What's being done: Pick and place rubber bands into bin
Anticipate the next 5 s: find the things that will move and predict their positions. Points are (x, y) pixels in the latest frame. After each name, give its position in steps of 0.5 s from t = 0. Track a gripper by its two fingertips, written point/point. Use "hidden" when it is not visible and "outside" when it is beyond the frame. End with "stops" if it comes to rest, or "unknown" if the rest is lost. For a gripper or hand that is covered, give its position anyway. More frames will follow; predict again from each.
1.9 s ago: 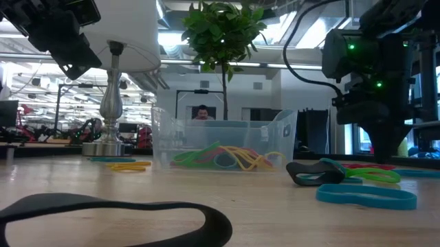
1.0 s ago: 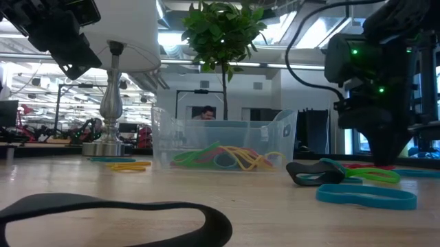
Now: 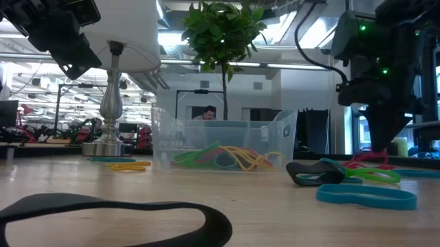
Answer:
thin red rubber band: (366, 159) (363, 159) (360, 158) (350, 144) (322, 104) (307, 88) (329, 120) (335, 107) (337, 84) (337, 136) (371, 150)
long red rubber band: (369, 165) (369, 165) (369, 166) (362, 164) (324, 143) (303, 125) (347, 154) (348, 149) (338, 135) (320, 157) (405, 174)
robot's right gripper: (376, 158)/(376, 158) (363, 153)/(365, 153) (358, 151)/(359, 151) (344, 132)/(344, 132) (316, 56)/(316, 56) (343, 61)/(343, 61) (325, 108)/(325, 108) (330, 54)/(330, 54) (333, 38)/(333, 38) (354, 97)/(355, 98) (382, 117)/(389, 118)

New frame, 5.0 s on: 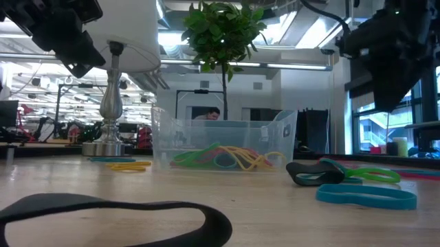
thin red rubber band: (371, 150) (363, 148) (354, 145) (346, 142) (326, 78) (263, 69) (217, 101) (197, 143) (196, 157) stops
robot's left gripper: (103, 62)/(103, 62) (103, 70)/(103, 70) (103, 70)/(103, 70) (103, 70)/(103, 70) (105, 71)/(104, 70) (106, 71)/(106, 70) (105, 70)/(105, 70) (96, 70)/(96, 69) (91, 68)/(90, 68) (86, 74)/(86, 74) (86, 79)/(86, 79)
robot's right gripper: (382, 117)/(389, 118) (332, 133)/(343, 130) (339, 179)/(346, 178) (355, 132)/(355, 132) (333, 28)/(333, 28) (285, 18)/(285, 18) (223, 60)/(223, 60) (214, 131)/(214, 132) (206, 131)/(213, 134) (229, 74)/(235, 80) (351, 74)/(353, 78)

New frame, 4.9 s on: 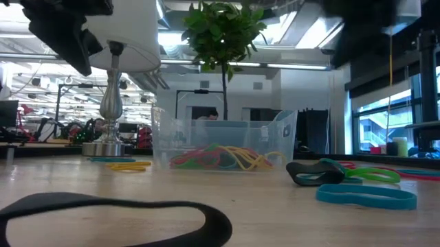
thin yellow rubber band: hidden hidden hidden hidden hidden (117, 58) (225, 71) (202, 115) (189, 144) (189, 151) (188, 153)
robot's left gripper: (87, 73)/(87, 73) (61, 114)/(61, 113) outside/(4, 153) outside outside (136, 9)/(136, 9) (215, 48)/(215, 48) (195, 127)/(195, 127) (188, 127)/(188, 128) (189, 115)/(194, 115) (168, 67)/(168, 67)
robot's right gripper: (327, 69)/(329, 73) (387, 99)/(387, 103) (391, 104)/(391, 108) (391, 104)/(391, 108) (391, 104)/(390, 107) (390, 102)/(389, 106) (387, 99)/(387, 103) (385, 97)/(385, 101) (385, 102)/(384, 106) (383, 104)/(382, 108) (356, 86)/(356, 86)

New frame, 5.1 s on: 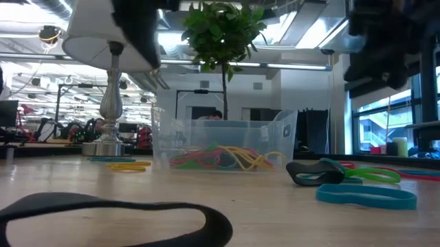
wide blue rubber band: (366, 196) (366, 196) (366, 196) (364, 187) (317, 63) (262, 76) (233, 123) (235, 149) (236, 152) stops
robot's left gripper: (159, 67)/(159, 67) (114, 80)/(114, 80) (100, 86)/(100, 86) (103, 85)/(103, 85) (105, 84)/(105, 84) (107, 82)/(107, 81) (107, 81)/(107, 81) (107, 81)/(107, 81) (109, 81)/(109, 81) (124, 48)/(124, 48) (178, 14)/(178, 14)
robot's right gripper: (350, 83)/(350, 83) (350, 89)/(350, 89) (395, 190)/(387, 189) (392, 217)/(387, 214) (347, 88)/(347, 89) (242, 53)/(242, 53) (240, 127)/(240, 127) (252, 137)/(254, 137) (248, 122)/(253, 122) (280, 73)/(281, 77) (372, 69)/(367, 77)

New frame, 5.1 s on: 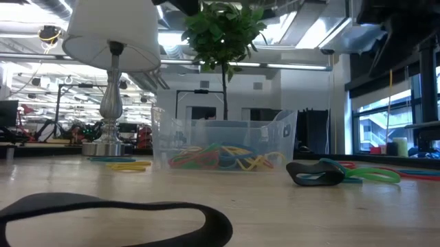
wide black rubber band: (112, 224) (112, 224) (104, 209) (87, 146) (161, 134) (220, 130) (219, 152) stops
robot's left gripper: (192, 13)/(192, 13) (153, 83)/(147, 62) outside (116, 93)/(116, 93) (214, 58)/(214, 58) (218, 135)/(218, 135) (224, 95)/(226, 93) (174, 84)/(174, 84) (124, 83)/(123, 83) (119, 71)/(119, 71) (117, 71)/(117, 71)
robot's right gripper: (379, 73)/(373, 80) (383, 74)/(377, 82) (383, 74)/(377, 82) (381, 72)/(374, 79) (369, 66)/(363, 75) (368, 85)/(363, 92) (368, 85)/(363, 92) (359, 83)/(358, 84) (368, 115)/(368, 116) (356, 173)/(356, 173) (353, 190)/(354, 189)

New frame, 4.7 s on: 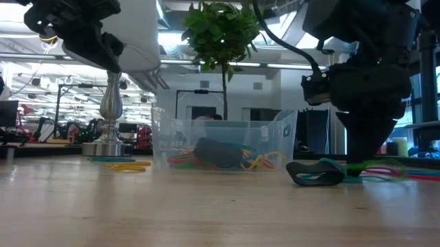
green rubber band: (375, 169) (380, 173) (384, 175) (384, 175) (382, 175) (380, 176) (338, 96) (263, 88) (229, 128) (232, 140) (232, 145)
robot's right gripper: (352, 183)/(353, 183) (354, 185)/(354, 185) (322, 98)/(322, 98) (361, 138)/(362, 137) (372, 179)/(364, 177) (362, 185)/(362, 185) (328, 100)/(328, 100) (250, 78)/(250, 78) (230, 142)/(230, 142) (227, 145)/(227, 144) (230, 121)/(231, 121)

